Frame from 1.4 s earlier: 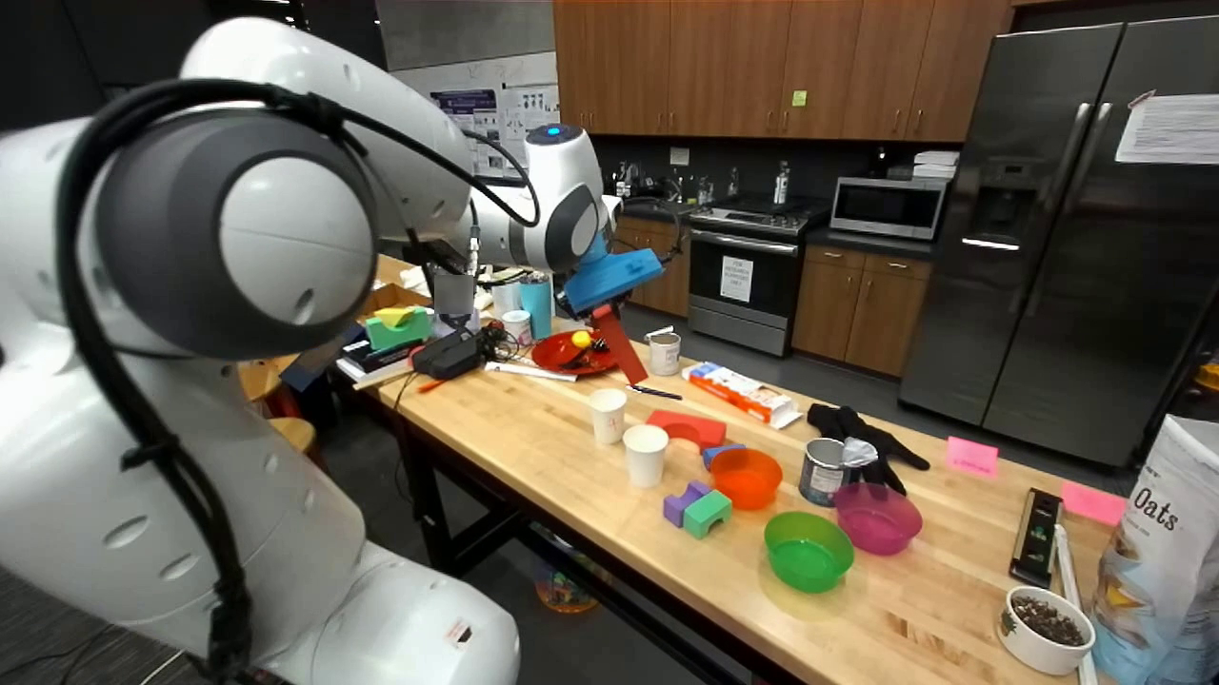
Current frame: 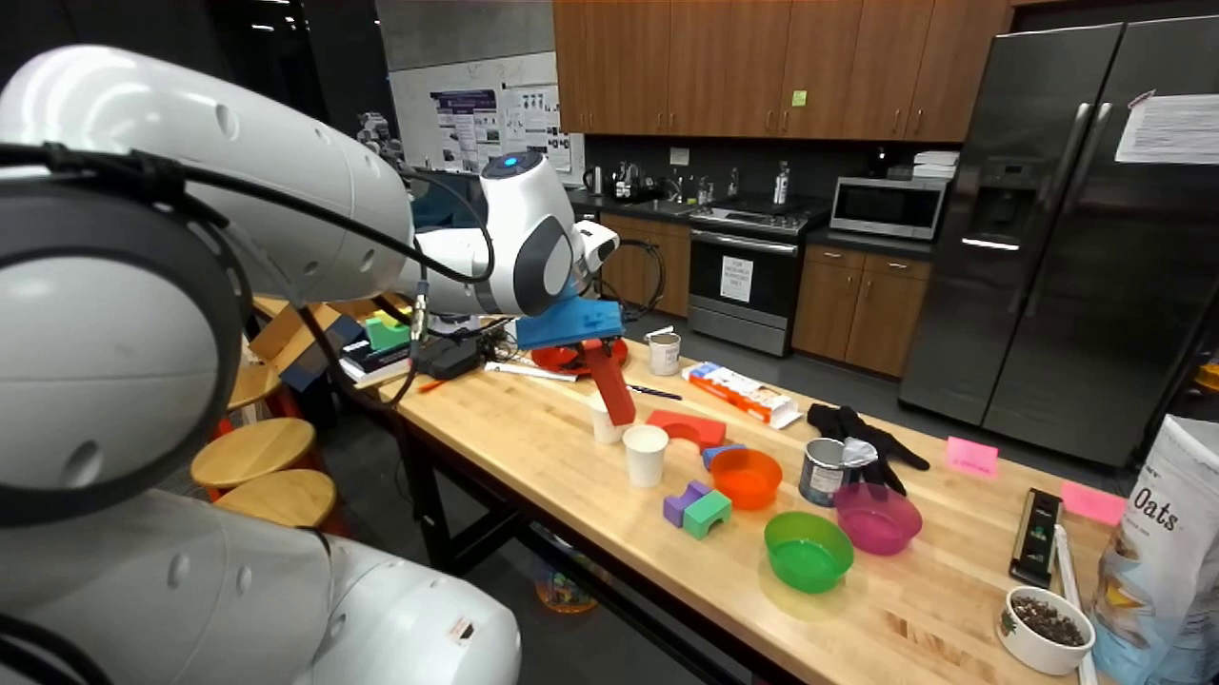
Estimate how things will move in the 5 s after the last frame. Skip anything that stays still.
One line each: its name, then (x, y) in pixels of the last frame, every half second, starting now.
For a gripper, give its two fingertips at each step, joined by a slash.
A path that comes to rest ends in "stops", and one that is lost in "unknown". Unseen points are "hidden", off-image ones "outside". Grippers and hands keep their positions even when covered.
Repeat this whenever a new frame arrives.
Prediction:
long red block: (609, 384) (614, 392) (623, 397) (627, 404) (619, 417) (603, 441) stops
gripper: (610, 355)/(588, 358) (614, 366)/(592, 368) (624, 369)/(603, 372) (628, 375)/(608, 379) (621, 384)/(601, 385) (624, 389)/(586, 387) (627, 388)/(581, 386) (633, 387)/(585, 388) (629, 355)/(579, 364) (565, 353)/(518, 358) (487, 414)/(449, 395)

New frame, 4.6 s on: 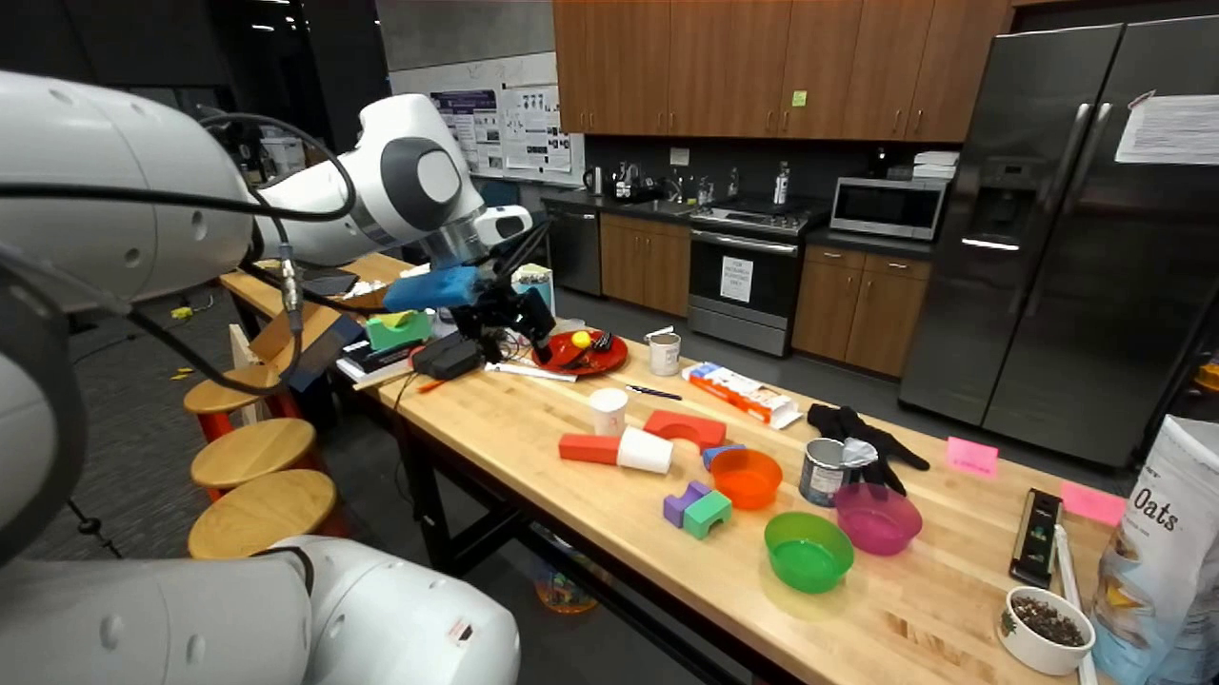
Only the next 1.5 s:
gripper: (549, 363)/(503, 364) (474, 423)/(438, 401) (412, 448)/(387, 417) (377, 454)/(361, 423)

